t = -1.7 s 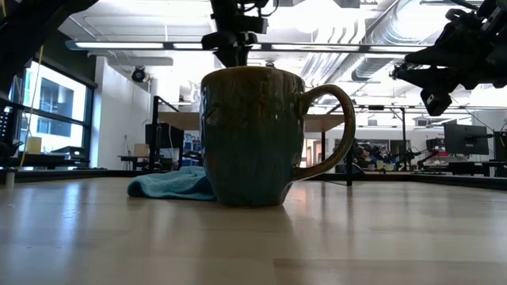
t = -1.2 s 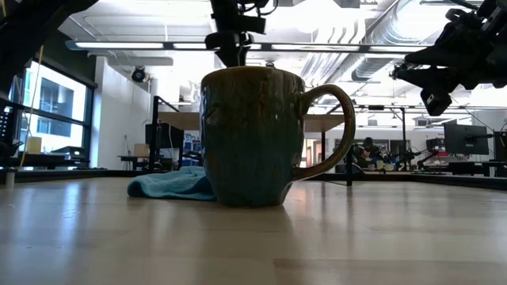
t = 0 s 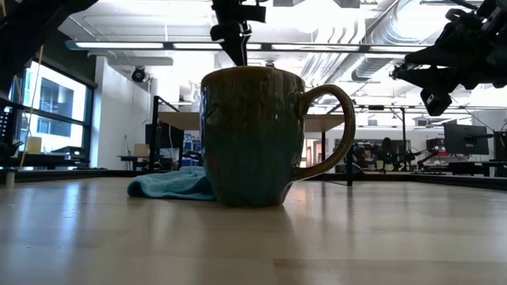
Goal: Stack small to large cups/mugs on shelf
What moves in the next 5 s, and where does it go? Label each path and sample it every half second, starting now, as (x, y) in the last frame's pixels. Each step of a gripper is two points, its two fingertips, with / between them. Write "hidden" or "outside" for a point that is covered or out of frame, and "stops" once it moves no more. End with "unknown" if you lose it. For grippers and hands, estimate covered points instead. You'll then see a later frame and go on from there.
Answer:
robot's left gripper: (244, 66)/(242, 69) (261, 58)/(261, 61) (252, 63)/(250, 66) (244, 63)/(240, 65) (240, 69)/(237, 70) (242, 70)/(239, 71) (241, 70)/(240, 71) (241, 71)/(240, 71) (239, 77)/(239, 77) (240, 77)/(240, 77) (243, 76)/(243, 76)

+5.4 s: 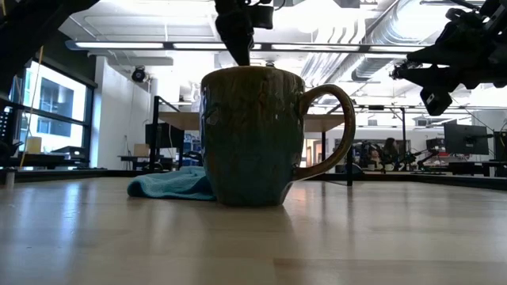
robot's left gripper: (248, 75)/(248, 75) (250, 74)/(250, 74) (235, 67)/(234, 67) (234, 58)/(233, 58) (245, 38)/(243, 39) (233, 10)/(231, 4) outside outside outside outside (188, 15)/(197, 12)
robot's right gripper: (406, 59)/(398, 73) (406, 59)/(398, 73) (406, 59)/(398, 73) (405, 59)/(398, 73) (403, 61)/(396, 74) (411, 48)/(402, 63) (409, 46)/(400, 60) (408, 43)/(400, 58) (398, 37)/(392, 52) (394, 42)/(389, 56) (395, 41)/(390, 55)

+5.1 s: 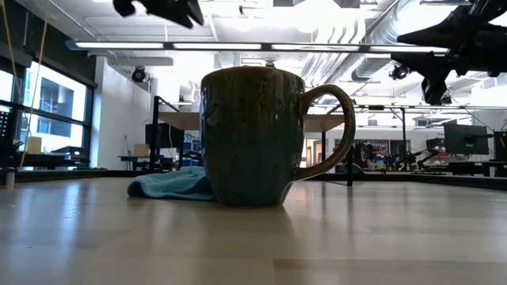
robot's left gripper: (194, 25)/(203, 22) (233, 41)/(241, 39) (250, 52)/(251, 52) (266, 60)/(267, 60) (262, 60)/(268, 59) (260, 63)/(267, 62) (262, 67)/(268, 65) (264, 68)/(270, 66) (266, 67)/(273, 64) (270, 67)/(277, 65) (271, 66)/(277, 64)
robot's right gripper: (396, 41)/(390, 55) (395, 50)/(390, 64) (398, 53)/(392, 66) (398, 56)/(392, 69) (399, 60)/(393, 74) stops

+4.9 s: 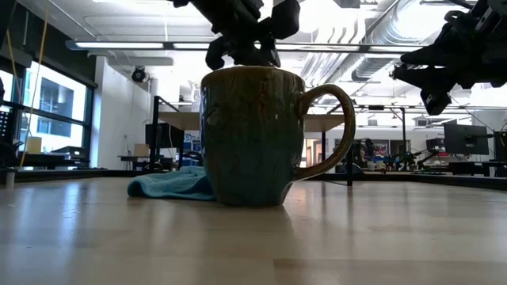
robot's left gripper: (272, 66)/(279, 64) (267, 70)/(273, 68) (264, 76)/(270, 73) (268, 76)/(274, 73) (276, 74)/(282, 71) (280, 74)/(286, 71) (266, 66)/(273, 64) (251, 59)/(258, 59) (242, 66)/(249, 67) (238, 79)/(245, 79) (241, 84)/(248, 83)
robot's right gripper: (399, 60)/(393, 73) (399, 60)/(393, 73) (399, 60)/(394, 73) (399, 60)/(393, 73) (399, 60)/(393, 74) (399, 60)/(394, 73) (403, 64)/(396, 77) (407, 64)/(399, 78) (410, 63)/(402, 77) stops

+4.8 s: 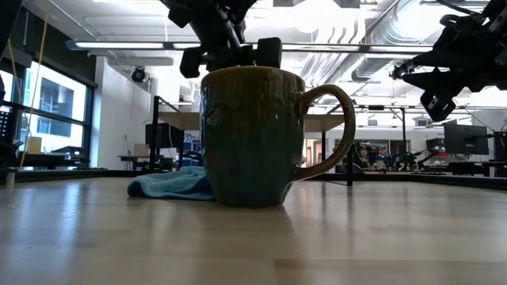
robot's left gripper: (241, 83)/(247, 83) (244, 84)/(251, 83) (245, 84)/(251, 83) (239, 79)/(246, 78) (202, 52)/(209, 51) (133, 24)/(137, 22) outside outside outside outside outside
robot's right gripper: (411, 62)/(402, 77) (411, 62)/(402, 77) (411, 62)/(402, 77) (411, 62)/(402, 77) (411, 63)/(402, 78) (409, 63)/(402, 79) (398, 55)/(393, 71) stops

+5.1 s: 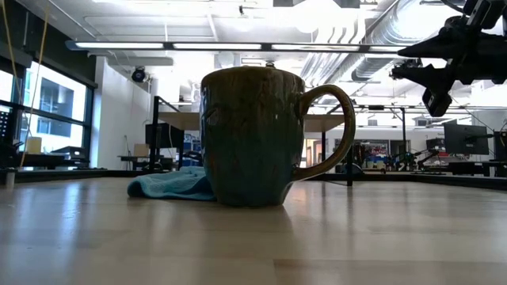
robot's left gripper: outside outside outside outside (155, 2)/(155, 2) (134, 8)/(134, 8) (128, 25)/(128, 25) (120, 2)/(120, 2) (122, 1)/(122, 1) (126, 12)/(125, 12) (132, 38)/(132, 38)
robot's right gripper: (396, 55)/(392, 70) (399, 43)/(393, 59) (401, 39)/(394, 55) (399, 41)/(393, 56) (399, 41)/(392, 57) (399, 42)/(392, 57) (398, 45)/(392, 60) (398, 46)/(392, 61) (397, 46)/(392, 61) (397, 48)/(391, 63) (404, 64)/(398, 78)

